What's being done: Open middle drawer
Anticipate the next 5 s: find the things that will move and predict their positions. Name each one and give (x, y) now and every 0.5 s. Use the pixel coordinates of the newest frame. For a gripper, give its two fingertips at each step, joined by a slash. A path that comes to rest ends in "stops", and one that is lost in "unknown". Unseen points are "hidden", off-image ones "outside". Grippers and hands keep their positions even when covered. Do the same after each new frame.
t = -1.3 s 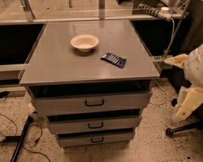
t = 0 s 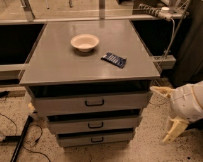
robot gripper: (150, 88)/(162, 143) (138, 102)/(147, 153) (134, 106)/(139, 152) (133, 106)/(135, 150) (130, 107)/(134, 150) (127, 108)/(131, 150) (125, 109)/(130, 149) (124, 110)/(129, 148) (123, 111)/(128, 147) (122, 111)/(126, 145) (122, 111)/(124, 141)

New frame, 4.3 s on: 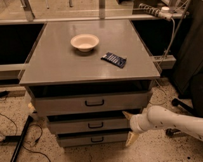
grey drawer with black handle: (95, 123) (95, 123) (95, 123) (95, 123) (95, 123) (95, 124) (95, 126) (95, 129) stops
robot gripper: (122, 112)/(127, 146) (122, 111)/(125, 143) (122, 111)/(123, 138) (120, 112)/(123, 142) (120, 113)/(122, 142) (120, 114)/(121, 137) (119, 118)/(120, 130) (119, 125)/(120, 133) (119, 127)/(119, 134) (119, 125)/(120, 135) (120, 124)/(121, 143)

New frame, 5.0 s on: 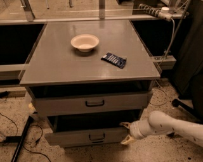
grey drawer with black handle: (95, 130) (95, 130) (95, 132) (95, 135) (95, 135) (95, 135) (95, 135) (95, 137) (96, 140) (96, 142) (96, 144)
robot gripper: (120, 124)/(121, 143) (124, 124)/(124, 148) (125, 128)/(125, 148) (125, 135)/(125, 145) (124, 136)/(125, 143) (124, 135)/(125, 143) (123, 134)/(126, 151) (127, 139)/(129, 155) (130, 144)/(132, 159) (131, 147)/(132, 159) (132, 151)/(132, 160)

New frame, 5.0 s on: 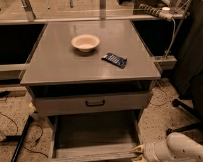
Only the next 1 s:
robot gripper: (132, 151)/(132, 160) (131, 149)/(132, 160) (131, 145)/(133, 161)

